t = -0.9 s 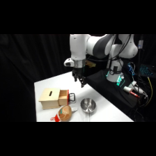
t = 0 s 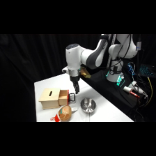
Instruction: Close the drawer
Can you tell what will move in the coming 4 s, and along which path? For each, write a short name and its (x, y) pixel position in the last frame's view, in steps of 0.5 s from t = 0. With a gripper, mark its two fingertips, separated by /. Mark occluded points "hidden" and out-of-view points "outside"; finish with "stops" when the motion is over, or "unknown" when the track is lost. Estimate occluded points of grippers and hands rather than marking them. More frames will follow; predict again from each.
wooden drawer with red front: (62, 97) (62, 97) (62, 97) (61, 97) (59, 97) (56, 98) (53, 98) stops
robot gripper: (77, 94)/(78, 92) (74, 99)/(76, 94) (72, 101)/(73, 95) (68, 102)/(70, 95) (65, 103)/(67, 96) (61, 103)/(63, 97) (58, 103)/(60, 97) (58, 100)/(60, 94) (58, 93)/(60, 88)

